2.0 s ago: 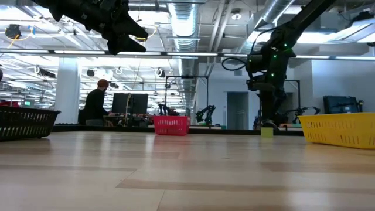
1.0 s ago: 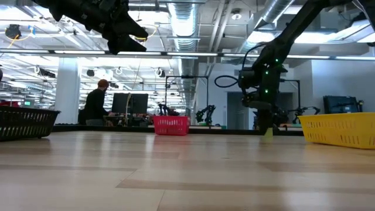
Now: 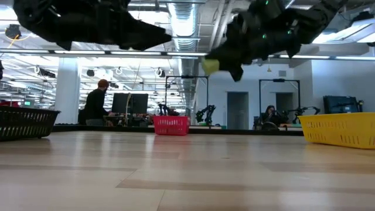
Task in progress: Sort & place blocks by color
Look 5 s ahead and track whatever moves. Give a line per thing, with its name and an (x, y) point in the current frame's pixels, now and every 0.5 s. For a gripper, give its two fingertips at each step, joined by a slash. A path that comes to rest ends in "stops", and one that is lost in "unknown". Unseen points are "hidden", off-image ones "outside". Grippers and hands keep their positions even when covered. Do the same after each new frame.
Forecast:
yellow-green block: (211, 66) (207, 47) (204, 29) (196, 18) (134, 44) (42, 76) (11, 83) hidden hidden hidden hidden
robot's left gripper: (171, 38)/(165, 33) (201, 22)/(199, 29) (205, 21)/(210, 35) (206, 16)/(208, 21) (152, 40)/(151, 42) (13, 89)/(12, 87) outside (59, 79)/(30, 52) (69, 13)/outside (55, 33)/outside (19, 15)/outside
robot's right gripper: (206, 58)/(206, 65) (202, 25)/(200, 35) (198, 9)/(197, 21) (198, 7)/(197, 20) (198, 25)/(198, 46) (198, 32)/(200, 52) (202, 33)/(202, 54) (207, 21)/(204, 46) (226, 8)/(217, 40) (229, 6)/(221, 39) (232, 1)/(222, 36)

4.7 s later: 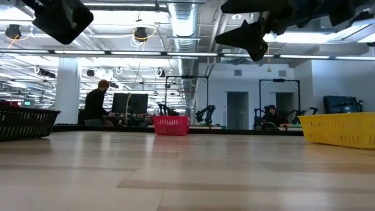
orange block: hidden hidden hidden hidden hidden hidden hidden hidden hidden (149, 56) (197, 29)
robot's left gripper: (65, 27)/outside (2, 21)/outside outside outside outside outside outside outside outside (183, 42)/(181, 35) (218, 25)/(220, 13)
robot's right gripper: (225, 8)/(218, 40) outside/(229, 29) outside/(252, 17) outside/(264, 8) outside/(260, 11) outside/(256, 14) outside/(254, 21) outside/(255, 28) outside/(262, 39) (318, 2)/(287, 24) (275, 30)/(263, 30)

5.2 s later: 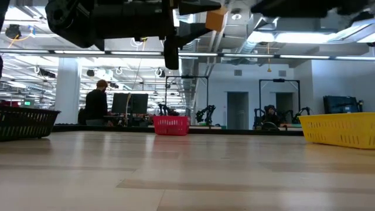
orange block: (216, 19) (215, 11) (212, 5) (275, 42) (338, 79) (362, 90) hidden hidden hidden hidden hidden
robot's left gripper: (218, 23)/(219, 11) (217, 13)/(218, 1) (216, 5)/outside (215, 36)/(219, 12) (186, 56)/(197, 39) (184, 55)/(194, 38) (182, 40)/(191, 20) (173, 22)/(181, 5) (139, 32)/(141, 23) (121, 38)/(121, 38) (113, 45)/(113, 45)
robot's right gripper: (264, 16)/(252, 13) (221, 10)/(222, 6) (202, 11)/(205, 7) (233, 33)/(232, 32) (342, 90)/(339, 90) outside/(367, 102) (372, 102)/(356, 100) (296, 19)/(287, 30) (294, 18)/(294, 19) (298, 46)/(298, 46) (292, 59)/(292, 59)

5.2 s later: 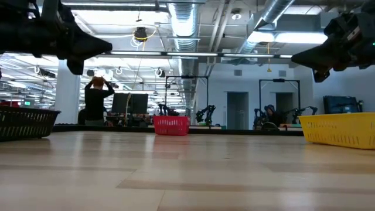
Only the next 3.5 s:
robot's left gripper: (112, 48)/(112, 48) (102, 33)/(102, 33) (83, 22)/(83, 22) (79, 38)/(79, 38) stops

